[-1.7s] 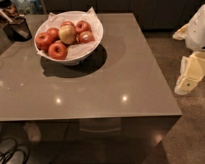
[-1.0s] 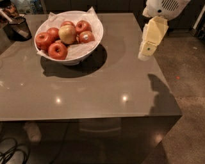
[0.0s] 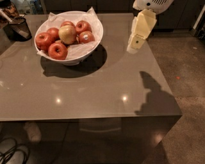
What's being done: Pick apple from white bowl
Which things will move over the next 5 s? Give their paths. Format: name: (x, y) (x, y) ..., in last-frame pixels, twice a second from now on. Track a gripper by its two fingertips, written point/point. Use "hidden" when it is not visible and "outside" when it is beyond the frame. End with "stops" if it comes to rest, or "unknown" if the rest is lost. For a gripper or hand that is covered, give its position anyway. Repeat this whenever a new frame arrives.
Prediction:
robot gripper with yellow fingers: (130, 52)/(134, 8) (118, 43)/(122, 4) (110, 39)/(114, 3) (103, 36)/(107, 4) (92, 35)/(94, 9) (87, 35)/(91, 10) (85, 35)/(89, 13) (84, 36)/(88, 17) (83, 38)/(86, 20) (83, 39)/(85, 22) (83, 40)/(85, 24)

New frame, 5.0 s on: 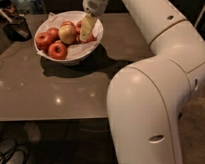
robot gripper with yellow fingers: (83, 40)/(85, 24) (83, 41)/(84, 26) (82, 42)/(84, 27) (82, 43)/(84, 28) (83, 44)/(85, 29) (82, 45)/(85, 31) (82, 46)/(84, 32) (82, 46)/(84, 33) (82, 46)/(84, 33) (82, 45)/(84, 33) (80, 43)/(84, 32)

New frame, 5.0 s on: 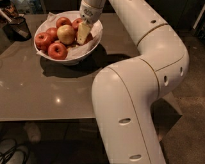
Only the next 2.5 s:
red apple with sticker: (84, 38) (83, 34) (81, 31) (80, 27) (77, 25) (73, 24)
robot gripper with yellow fingers: (80, 43)/(84, 32) (78, 38)/(83, 28) (77, 34)/(82, 24) (75, 31)/(81, 21) (73, 30)/(79, 18) (70, 30)/(76, 17)

